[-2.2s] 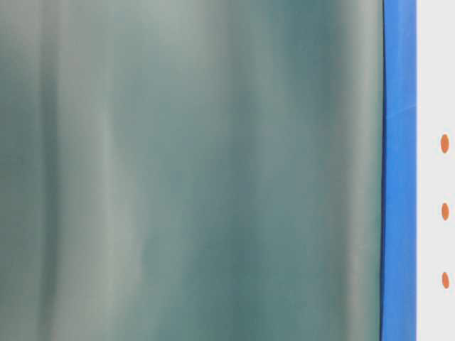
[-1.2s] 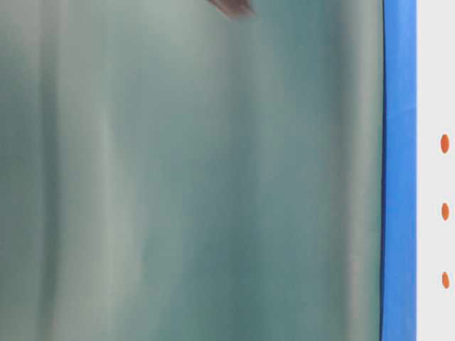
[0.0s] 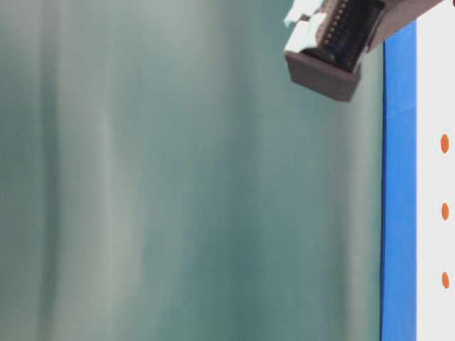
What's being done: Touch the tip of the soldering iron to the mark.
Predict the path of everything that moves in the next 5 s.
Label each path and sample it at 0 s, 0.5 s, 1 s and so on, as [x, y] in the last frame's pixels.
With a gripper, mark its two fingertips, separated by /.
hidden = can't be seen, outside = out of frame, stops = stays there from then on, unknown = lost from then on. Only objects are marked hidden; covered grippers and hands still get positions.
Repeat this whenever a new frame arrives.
red soldering iron: hidden hidden hidden [361, 174] [338, 182] [311, 183] [330, 165] [345, 146] [352, 147] [370, 148] [386, 154]
black robot gripper: outside outside outside [392, 126]/[379, 139] [358, 151]/[348, 159] [326, 160]/[318, 166] [343, 142]/[337, 148] [357, 121]/[350, 129] [363, 122]/[357, 129] [380, 124]/[374, 131] [397, 129]/[390, 137]

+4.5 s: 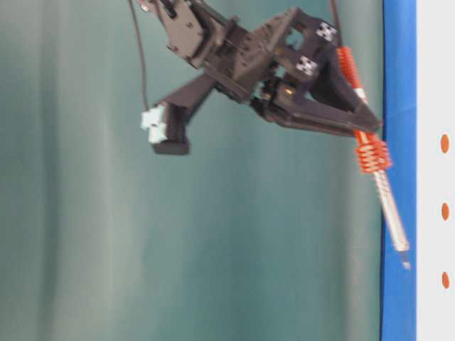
red soldering iron: [370, 148] [386, 154] [402, 159] [408, 161] [408, 161] [404, 161] [315, 163] [301, 143] [300, 102] [300, 92] [305, 92]
black robot gripper: [380, 124]/[374, 131] [397, 129]/[390, 137] [413, 134]/[407, 142] [419, 136]/[413, 144] [419, 136]/[413, 144] [416, 136]/[409, 144] [327, 139]/[321, 147] [313, 118]/[307, 125] [314, 76]/[307, 83] [314, 66]/[307, 74] [317, 66]/[311, 74]

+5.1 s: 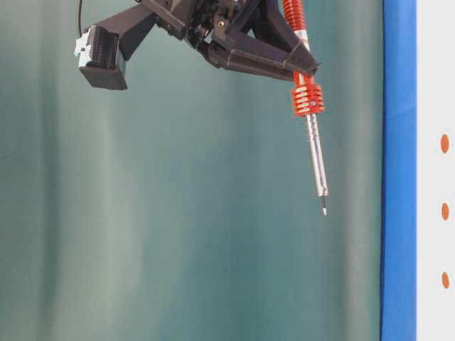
red soldering iron: [306, 92] [362, 96] [408, 99] [412, 98] [412, 98] [412, 98] [408, 95] [317, 102] [308, 85] [309, 45] [309, 36]
black robot gripper: [318, 66]/[312, 75] [373, 68]/[367, 78] [418, 70]/[412, 80] [424, 70]/[418, 80] [423, 70]/[417, 80] [423, 70]/[417, 80] [419, 68]/[413, 78] [330, 76]/[324, 85] [320, 58]/[314, 67] [322, 17]/[315, 26] [321, 7]/[315, 16]

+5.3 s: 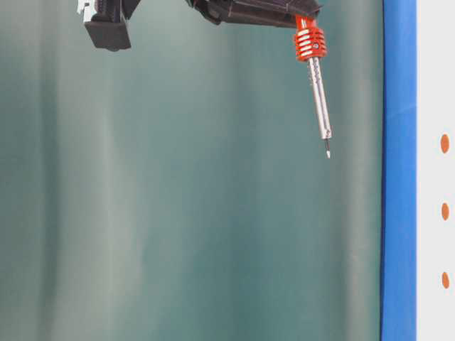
red soldering iron: [309, 36] [338, 33] [407, 26] [416, 28] [418, 28] [418, 28] [401, 30] [335, 39] [304, 41] [330, 48] [355, 56]
black robot gripper: [321, 7]/[314, 16] [349, 3]/[343, 12] [416, 0]/[411, 6] [427, 0]/[422, 8] [429, 0]/[424, 8] [429, 0]/[424, 8] [413, 2]/[408, 10] [347, 8]/[341, 18] [319, 9]/[312, 19] [349, 5]/[340, 15] [379, 2]/[369, 12]

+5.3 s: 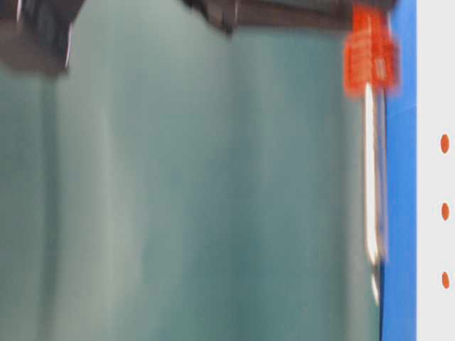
red soldering iron: [370, 60] [414, 139] [449, 202] hidden hidden hidden hidden hidden hidden hidden hidden
black robot gripper: [397, 0]/[385, 11] outside outside outside outside outside outside [448, 148]/[393, 159] [393, 158]/[356, 158] [292, 84]/[272, 90] outside

